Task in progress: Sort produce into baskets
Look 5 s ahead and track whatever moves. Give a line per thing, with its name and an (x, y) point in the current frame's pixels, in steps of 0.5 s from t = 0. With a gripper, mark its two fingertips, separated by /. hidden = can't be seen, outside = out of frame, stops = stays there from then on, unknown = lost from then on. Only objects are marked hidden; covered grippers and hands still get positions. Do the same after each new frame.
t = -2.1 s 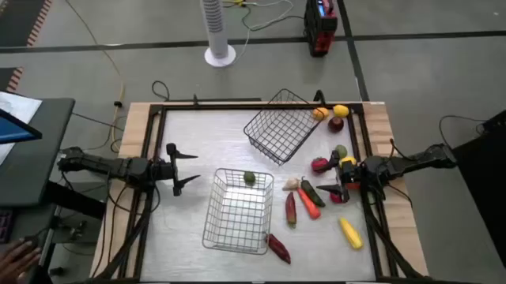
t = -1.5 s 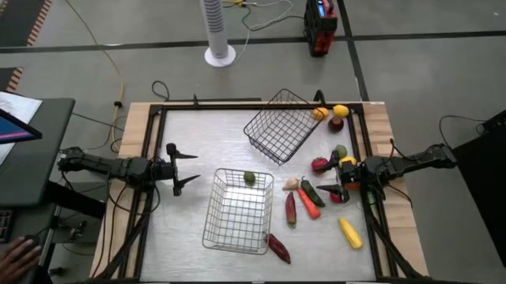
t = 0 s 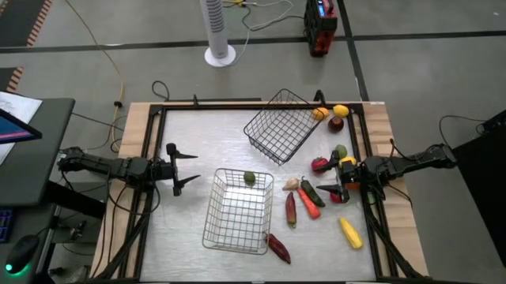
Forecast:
robot's left gripper: (198, 159)/(200, 175) (198, 159)/(200, 175) (198, 159)/(201, 175) (198, 159)/(200, 175) (198, 158)/(200, 175) (195, 165)/(192, 183) (196, 161)/(193, 176) (195, 143)/(200, 155) (211, 142)/(215, 153) (224, 131)/(231, 144) (226, 141)/(230, 156)
robot's right gripper: (316, 187)/(313, 171) (316, 187)/(313, 171) (316, 187)/(313, 171) (316, 187)/(313, 171) (316, 187)/(313, 171) (316, 187)/(313, 170) (316, 186)/(314, 169) (319, 182)/(315, 167) (314, 171)/(316, 158) (314, 169)/(319, 156) (305, 171)/(311, 157)

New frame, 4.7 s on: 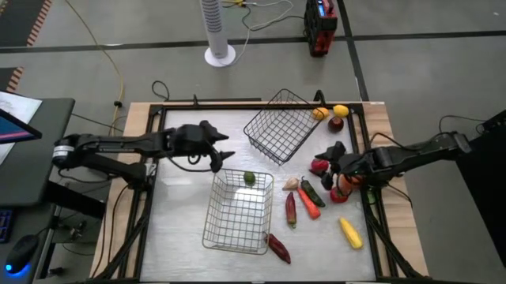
silver wire basket: (239, 211) (239, 211) (239, 211) (239, 211) (239, 211) (239, 212) (237, 217) (236, 221) stops
robot's left gripper: (228, 138)/(234, 152) (231, 143)/(235, 156) (237, 156)/(243, 166) (236, 151)/(247, 157) (237, 160)/(249, 165) (243, 165)/(253, 172) (242, 169)/(253, 176) (241, 172)/(251, 181) (245, 170)/(255, 178) stops
robot's right gripper: (308, 170)/(314, 157) (304, 170)/(310, 156) (302, 170)/(307, 156) (301, 170)/(306, 156) (299, 173)/(304, 158) (299, 167)/(304, 152) stops

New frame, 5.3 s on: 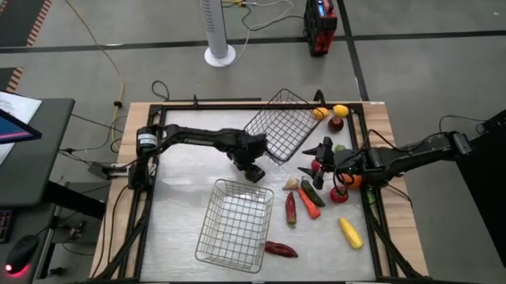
dark green lime: (251, 174) hidden hidden hidden hidden hidden hidden hidden (266, 147) stops
red pomegranate: (319, 165) (319, 165) (319, 165) hidden hidden hidden hidden hidden (318, 163) (318, 155) (298, 129)
robot's left gripper: (248, 171)/(254, 177) (261, 149)/(267, 156) (266, 127)/(272, 136) (268, 132)/(273, 146) (286, 146)/(287, 161) (280, 139)/(280, 154) (274, 150)/(273, 165) (275, 145)/(275, 159) (261, 138)/(265, 152) (257, 135)/(262, 149) (261, 125)/(267, 139)
robot's right gripper: (297, 167)/(302, 152) (297, 167)/(302, 152) (297, 168)/(302, 153) (300, 170)/(305, 156) (303, 181)/(308, 168) (309, 167)/(317, 153) (316, 165)/(325, 149) (318, 172)/(328, 156) (315, 172)/(325, 158) (320, 165)/(328, 150) (294, 135)/(302, 119)

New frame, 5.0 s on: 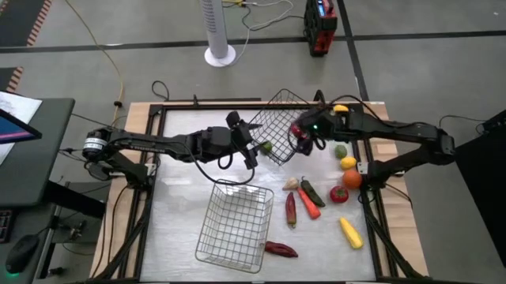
red pomegranate: (298, 129) (292, 133) (280, 142) stops
green pepper: (312, 192) (312, 192) (312, 192) (312, 192) (312, 192) (312, 192) (312, 192) (312, 192) (314, 192) (316, 190) (300, 195)
robot's left gripper: (261, 125)/(267, 139) (258, 114)/(265, 127) (247, 118)/(252, 131) (229, 117)/(234, 131) (220, 115)/(226, 129) (222, 118)/(228, 132) stops
robot's right gripper: (294, 135)/(302, 119) (295, 128)/(304, 111) (324, 127)/(336, 112) (331, 131)/(344, 118) (317, 167)/(328, 152) (306, 196)/(317, 180) (306, 199)/(317, 183) (307, 193)/(315, 179) (309, 193)/(316, 180) (310, 191)/(314, 185) (300, 191)/(304, 183)

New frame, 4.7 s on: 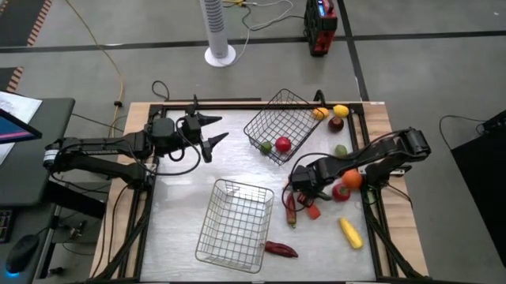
green pepper: (316, 190) (289, 198) (261, 206) (242, 210) (237, 210) stops
garlic bulb: (292, 184) hidden hidden hidden hidden (292, 184) (292, 184) (292, 184) hidden (272, 190) (264, 197)
robot's right gripper: (309, 191)/(313, 184) (287, 196)/(289, 188) (248, 208)/(248, 197) (261, 202)/(261, 185) (300, 189)/(305, 173) (296, 187)/(301, 170) (289, 189)/(291, 172) (291, 186)/(292, 175) (296, 184)/(297, 175) (278, 192)/(279, 181) (265, 201)/(265, 186)

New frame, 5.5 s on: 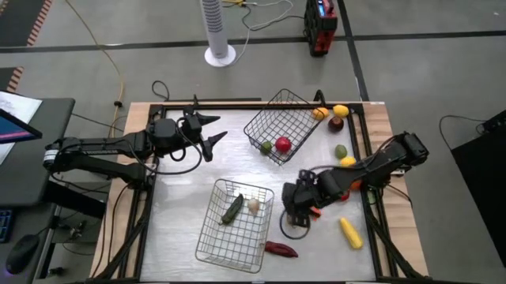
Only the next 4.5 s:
orange carrot: (309, 205) hidden hidden hidden (274, 207) (268, 210) (257, 214) (252, 216) stops
robot's right gripper: (292, 209)/(295, 194) (310, 212)/(316, 199) (311, 213)/(317, 202) (315, 212)/(318, 206) (304, 212)/(305, 204) (265, 215)/(263, 202) (283, 208)/(286, 194) (287, 213)/(292, 201) (289, 215)/(294, 203) (296, 205)/(302, 192)

